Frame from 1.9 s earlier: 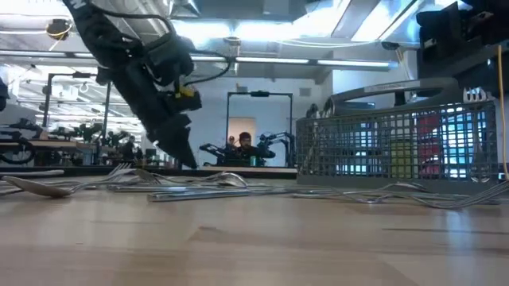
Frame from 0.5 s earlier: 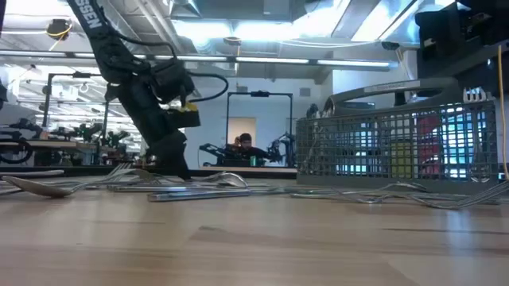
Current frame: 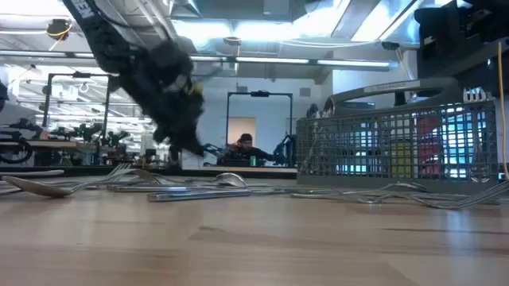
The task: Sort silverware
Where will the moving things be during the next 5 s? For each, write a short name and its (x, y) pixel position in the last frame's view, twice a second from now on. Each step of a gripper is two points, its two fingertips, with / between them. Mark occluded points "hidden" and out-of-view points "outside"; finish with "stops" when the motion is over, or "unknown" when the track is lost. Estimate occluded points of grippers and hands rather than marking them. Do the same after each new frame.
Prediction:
silver spoon: (197, 153) (255, 101) (312, 49) (325, 72) (317, 96) (319, 115) (323, 135) stops
left black gripper: (203, 155)/(199, 153) (260, 96)/(256, 94) (317, 38)/(313, 36) (329, 65)/(326, 62) (321, 87)/(318, 84) (323, 91)/(318, 88) (327, 75)/(319, 70) (279, 103)/(273, 99) (220, 164)/(235, 162) (211, 177)/(226, 174) (216, 184)/(223, 181)
right black gripper: (418, 21)/(418, 15) (418, 21)/(418, 15) (417, 21)/(417, 15) (412, 23)/(412, 18) (412, 24)/(412, 18) (412, 26)/(412, 20) (413, 30)/(413, 25) (412, 56)/(412, 51) (406, 59)/(406, 54) (401, 66)/(401, 61) (400, 67)/(400, 62)

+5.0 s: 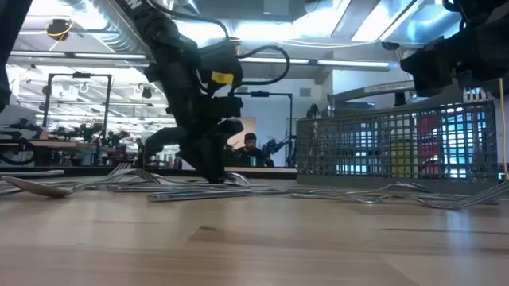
silver spoon: (216, 180) (248, 137) (296, 58) (306, 48) (309, 85) (313, 122) (314, 137) stops
left black gripper: (216, 184)/(223, 181) (245, 140)/(249, 137) (295, 58)/(298, 56) (298, 38)/(304, 31) (287, 49)/(301, 29) (276, 59)/(297, 27) (251, 87)/(268, 61) (218, 126)/(222, 119) (177, 167)/(184, 163) (164, 182)/(172, 178) (164, 184)/(172, 181)
right black gripper: (400, 67)/(400, 62) (399, 67)/(399, 63) (397, 68)/(397, 64) (397, 69)/(397, 64) (397, 69)/(397, 64) (397, 70)/(397, 65) (397, 70)/(397, 65) (396, 70)/(396, 65) (393, 73)/(393, 68) stops

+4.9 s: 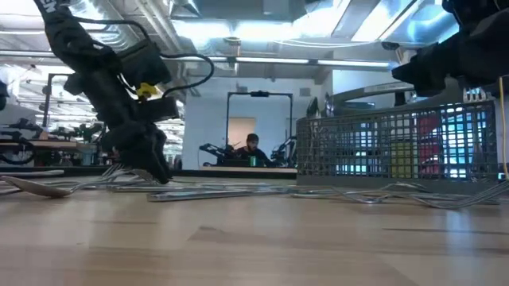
silver spoon: (165, 181) (169, 181) (208, 122) (251, 54) (277, 52) (291, 86) (292, 122) (276, 164) (269, 180) stops
left black gripper: (164, 184)/(172, 180) (167, 184)/(173, 181) (209, 123)/(212, 121) (250, 55)/(254, 52) (277, 54)/(281, 51) (292, 89)/(296, 86) (287, 101)/(291, 97) (251, 78)/(255, 75) (240, 67)/(243, 64) (210, 99)/(211, 95) (194, 112)/(195, 108)
right black gripper: (391, 75)/(391, 71) (391, 75)/(391, 71) (391, 75)/(391, 71) (391, 76)/(391, 71) (392, 79)/(392, 74) (394, 85)/(394, 80) (395, 92)/(395, 88) (395, 101)/(395, 96) (395, 102)/(395, 97) (349, 85)/(351, 74) (271, 133)/(274, 127)

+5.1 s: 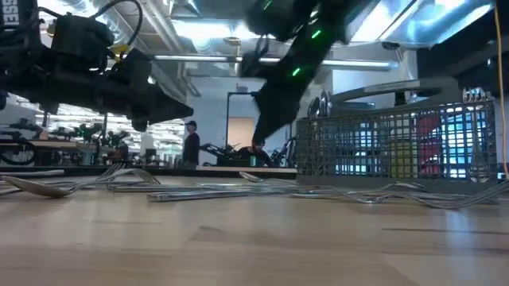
silver spoon: (269, 180) (269, 180) (268, 181) (261, 165) (248, 85) (299, 66) (317, 86) (320, 102) (322, 131) stops
left black gripper: (192, 114)/(192, 110) (192, 113)/(192, 109) (192, 116)/(192, 112) (192, 117)/(192, 113) (191, 119)/(191, 115) (189, 123)/(189, 119) (189, 124)/(189, 120) (188, 127)/(188, 123) (188, 129)/(188, 125) (174, 134)/(174, 130) (143, 140)/(144, 135)
right black gripper: (254, 146)/(258, 142) (262, 182)/(266, 179) (266, 184)/(269, 181) (260, 166)/(263, 164) (230, 73)/(232, 69) (290, 51)/(293, 48) (309, 71)/(313, 68) (310, 73)/(316, 71) (304, 59)/(314, 61) (300, 48)/(306, 49) (304, 64)/(307, 53)

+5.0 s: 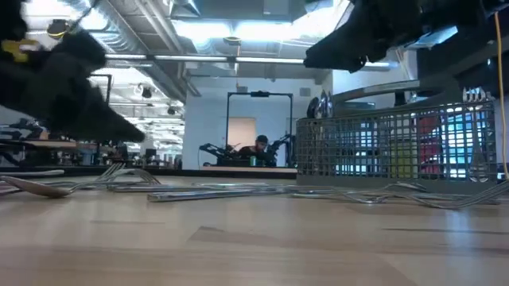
silver fork: (89, 183) (89, 183) (90, 183) (91, 183) (92, 183) (92, 184) (87, 180) (114, 119) (155, 66) (162, 68) (166, 67)
left black gripper: (143, 140)/(144, 135) (111, 165)/(118, 161) (114, 169)/(121, 164) (116, 173)/(123, 168) (118, 176)/(126, 171) (126, 183)/(132, 180) (122, 180)/(127, 176) (157, 115)/(160, 111) (184, 65)/(185, 61) (187, 71)/(190, 67) (189, 71)/(191, 67)
right black gripper: (304, 64)/(307, 53) (304, 64)/(307, 53) (305, 66)/(308, 55) (305, 68)/(310, 56) (306, 70)/(311, 58) (306, 70)/(311, 58) (302, 56)/(305, 42) (270, 41)/(266, 17) (230, 56)/(223, 32) (225, 43)/(215, 19) (232, 58)/(218, 38)

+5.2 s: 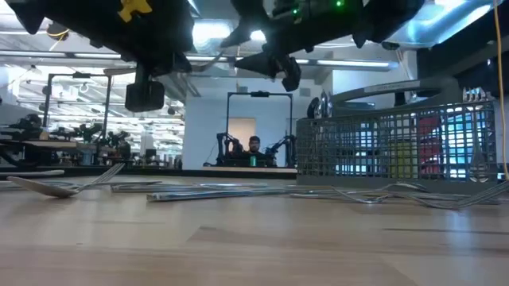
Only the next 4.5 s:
silver fork: (166, 67) (176, 71) (185, 76) (198, 72) (212, 62) (226, 52) (287, 51) (378, 55) (427, 61) (447, 68)
left black gripper: (189, 71)/(192, 67) (193, 76)/(196, 71) (197, 81)/(200, 75) (200, 79)/(200, 71) (203, 74)/(199, 60) (206, 69)/(198, 50) (207, 75)/(200, 59) (206, 90)/(206, 82) (208, 97)/(209, 93) (210, 101)/(212, 96)
right black gripper: (235, 64)/(220, 45) (225, 72)/(216, 59) (216, 80)/(212, 72) (219, 74)/(217, 69) (230, 60)/(228, 55) (241, 45)/(239, 41) (297, 37)/(293, 31) (383, 33)/(377, 25) (428, 37)/(420, 28) (446, 45)/(437, 36)

